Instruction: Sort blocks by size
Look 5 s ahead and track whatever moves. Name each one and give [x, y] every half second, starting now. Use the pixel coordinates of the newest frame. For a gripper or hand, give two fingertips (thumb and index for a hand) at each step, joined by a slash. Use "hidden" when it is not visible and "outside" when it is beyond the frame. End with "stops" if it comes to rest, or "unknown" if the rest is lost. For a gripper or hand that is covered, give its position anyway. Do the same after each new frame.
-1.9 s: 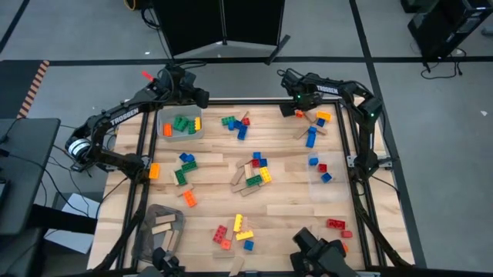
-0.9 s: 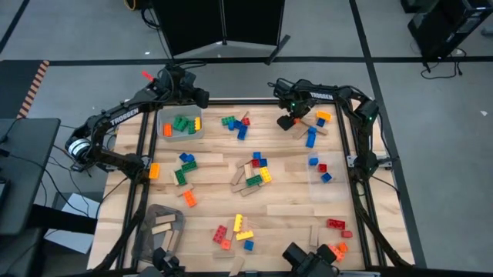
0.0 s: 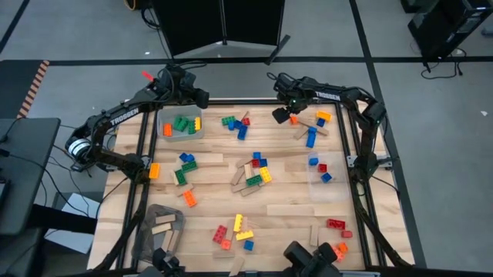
small orange brick: [293, 119] [293, 121] [293, 122] [293, 123] hidden hidden hidden [317, 183] [318, 184] stops
robot's left gripper: [204, 92]/[209, 94] [203, 94]/[208, 96] [203, 94]/[208, 96] [203, 95]/[208, 98] [202, 97]/[207, 99] [202, 96]/[207, 98] [210, 107]/[214, 111] [221, 122]/[224, 128] [228, 143]/[231, 149] [239, 159]/[241, 165] [238, 173]/[241, 178]
robot's right gripper: [285, 118]/[294, 112] [286, 123]/[294, 118] [287, 125]/[294, 121] [291, 131]/[294, 129] [302, 127]/[307, 126] [312, 146]/[317, 145] [312, 175]/[317, 175] [313, 183]/[318, 183] [316, 181]/[322, 180] [315, 178]/[323, 176] [315, 175]/[322, 173]

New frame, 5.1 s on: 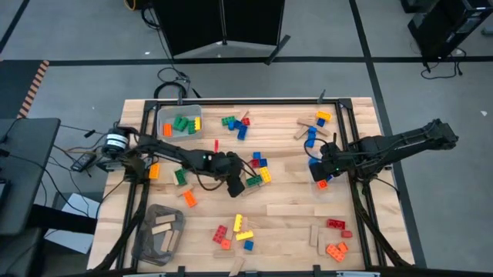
robot's left gripper: [237, 175]/[240, 180] [237, 174]/[240, 179] [237, 175]/[241, 180] [241, 175]/[246, 182] [242, 164]/[248, 171] [239, 167]/[245, 173] [239, 170]/[245, 176] [239, 176]/[245, 182] [236, 177]/[240, 181] [228, 179]/[229, 182] [194, 186]/[195, 190]

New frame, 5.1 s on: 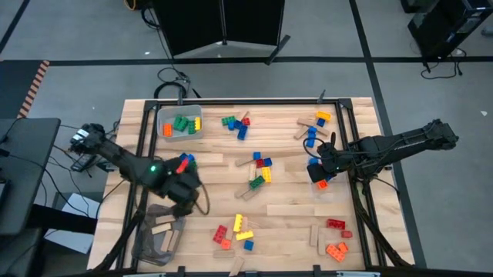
robot's left gripper: [186, 188]/[187, 192] [170, 201]/[170, 205] [171, 213]/[171, 216] [171, 215]/[171, 219] [170, 224]/[169, 229] [171, 212]/[171, 216] [170, 212]/[170, 216] [167, 212]/[167, 220] [186, 207]/[187, 216] [204, 169]/[210, 175] [215, 141]/[221, 145]
robot's right gripper: [309, 175]/[315, 173] [309, 176]/[315, 174] [307, 177]/[313, 175] [306, 177]/[312, 175] [305, 177]/[312, 175] [303, 177]/[310, 176] [303, 177]/[309, 176] [303, 177]/[309, 176] [302, 177]/[309, 175] [299, 177]/[304, 174] [298, 178]/[303, 173]

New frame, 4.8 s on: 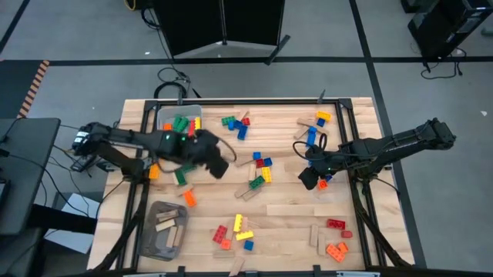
hand on the left: outside outside outside [202, 274]/[194, 263] [209, 274]/[202, 257] [211, 273]/[206, 255] [211, 274]/[206, 258] [211, 275]/[206, 262] outside outside outside
robot's left gripper: [214, 152]/[220, 157] [218, 122]/[223, 127] [219, 111]/[222, 116] [222, 101]/[224, 111] [223, 114]/[224, 125] [227, 114]/[228, 125] [227, 118]/[228, 127] [225, 119]/[226, 124] [219, 109]/[222, 114] [184, 115]/[190, 117] [186, 123]/[194, 125]
robot's right gripper: [298, 178]/[303, 173] [298, 178]/[303, 173] [297, 174]/[302, 171] [296, 168]/[302, 165] [296, 167]/[302, 165] [296, 166]/[302, 165] [296, 167]/[302, 166] [296, 167]/[302, 166] [296, 168]/[302, 166] stops

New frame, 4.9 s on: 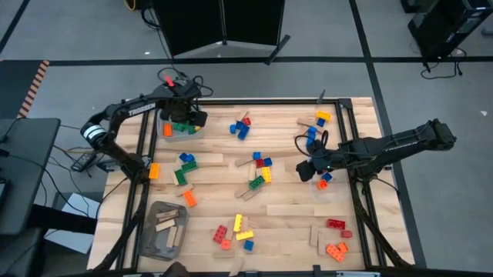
robot's left gripper: [186, 123]/[194, 124] [187, 122]/[195, 124] [195, 112]/[202, 116] [207, 124]/[212, 133] [207, 129]/[210, 138] [203, 117]/[207, 127] [200, 110]/[204, 119] [199, 105]/[203, 115] stops
robot's right gripper: [296, 170]/[302, 167] [296, 172]/[302, 169] [293, 157]/[299, 154] [283, 132]/[290, 128] [297, 122]/[310, 118] [302, 126]/[317, 124] [305, 130]/[317, 131] [308, 130]/[319, 133] [310, 128]/[319, 131] [313, 134]/[321, 136] [314, 133]/[321, 134]

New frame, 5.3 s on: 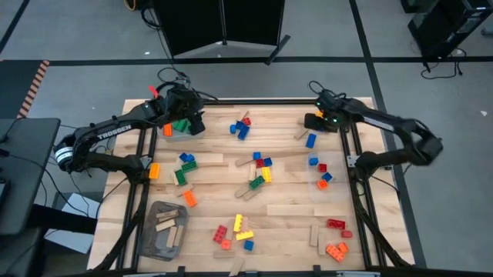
robot's left gripper: [200, 102]/[204, 111] [204, 108]/[210, 116] [209, 120]/[215, 129] [213, 121]/[219, 130] [218, 119]/[224, 127] [220, 115]/[226, 123] [233, 130]/[238, 138] [243, 149]/[246, 157] [243, 160]/[246, 168] [242, 162]/[244, 166] [229, 151]/[232, 155]
robot's right gripper: [316, 128]/[322, 130] [323, 150]/[329, 150] [319, 170]/[326, 169] [315, 175]/[323, 173] [313, 173]/[321, 172] [311, 154]/[319, 152] [304, 144]/[312, 142] [300, 149]/[308, 146] stops

